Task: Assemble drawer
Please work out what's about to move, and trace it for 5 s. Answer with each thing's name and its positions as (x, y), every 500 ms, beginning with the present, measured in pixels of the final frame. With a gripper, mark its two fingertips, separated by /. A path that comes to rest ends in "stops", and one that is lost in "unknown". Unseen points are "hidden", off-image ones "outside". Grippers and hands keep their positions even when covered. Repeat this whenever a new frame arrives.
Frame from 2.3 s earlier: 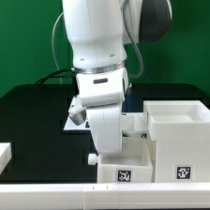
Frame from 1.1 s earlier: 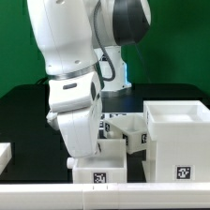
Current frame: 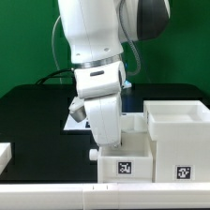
white drawer with knob: (124, 158) (124, 160) (126, 161) (129, 163) (128, 162) (127, 162) (129, 164) stops
gripper: (116, 147)/(116, 146) (117, 149)/(117, 148) (120, 149)/(121, 149) (123, 153)/(123, 152) (120, 153)/(120, 153) (116, 155)/(116, 154) (122, 155)/(122, 155) (121, 156)/(121, 155) (121, 157)/(121, 156) (119, 157)/(119, 157) (117, 157)/(117, 156)

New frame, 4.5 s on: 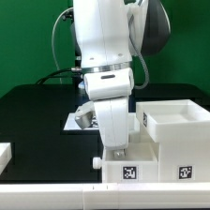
white drawer with knob: (128, 164) (128, 164) (128, 165) (128, 165) (127, 165) (127, 166) (127, 166) (128, 167) (128, 166) (130, 166) (136, 166)
white drawer cabinet: (177, 144) (176, 144) (176, 144) (176, 143) (176, 143) (176, 143) (176, 143) (175, 142) stops
gripper: (119, 157)/(119, 157) (117, 157)/(117, 156) (118, 157)/(118, 157) (118, 157)/(117, 156) (116, 158)/(115, 157) (110, 156)/(110, 155) (117, 155)/(117, 154) (118, 156)/(118, 155) (113, 156)/(113, 155) (120, 156)/(120, 155) (123, 157)/(121, 154)

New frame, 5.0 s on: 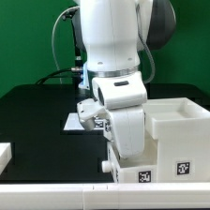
white drawer with knob: (136, 166) (136, 166) (136, 166) (143, 164) (150, 162) (152, 161) (156, 161) (163, 161) (169, 161) stops
gripper: (123, 157)/(121, 154) (111, 138)/(105, 122) (81, 168)/(78, 148) (99, 172)/(97, 151) (121, 167)/(117, 147) (111, 169)/(109, 149) (113, 165)/(111, 145) (130, 165)/(129, 144) (120, 166)/(120, 145) (98, 162)/(99, 142) (97, 162)/(99, 142)

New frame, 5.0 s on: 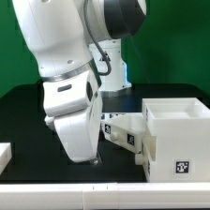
white drawer with knob: (130, 133) (130, 133) (130, 133) (130, 133) (130, 133) (130, 133) (130, 133) (130, 133) (120, 132) (111, 131) (102, 130)
gripper: (97, 162)/(99, 142) (95, 130)/(99, 116) (98, 132)/(97, 118) (101, 122)/(97, 110) (109, 120)/(95, 111) (109, 121)/(95, 113) (114, 121)/(96, 114) (120, 128)/(102, 120) (112, 128)/(106, 125) (101, 126)/(100, 125) (90, 120)/(90, 119)

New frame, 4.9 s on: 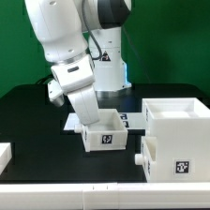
white drawer with knob: (103, 130) (102, 131) (101, 131) (106, 127) (104, 122) (87, 121) (87, 123) (94, 126) (104, 133) (110, 137) (111, 138)
gripper: (90, 119)/(90, 119) (89, 118)/(89, 117) (88, 121)/(88, 120) (94, 110)/(94, 109) (96, 110)/(95, 109) (81, 109)/(81, 108) (81, 115)/(81, 114) (91, 116)/(91, 116) (97, 125)/(97, 124) (102, 128)/(102, 127) (100, 130)/(100, 129)

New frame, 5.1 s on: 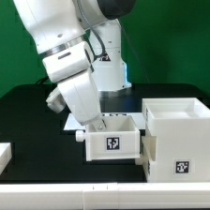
white drawer with knob: (111, 138) (121, 139) (123, 139) (123, 139) (124, 139) (122, 141) (122, 141) (121, 140) (116, 140) (112, 140) (123, 140)
gripper: (100, 130)/(100, 130) (110, 131)/(110, 130) (111, 131)/(111, 130) (111, 130)/(111, 130) (111, 130)/(111, 129) (112, 131)/(111, 130) (111, 131)/(111, 131) (109, 129)/(109, 128) (105, 130)/(105, 130) (103, 128)/(103, 127) (113, 129)/(113, 128)

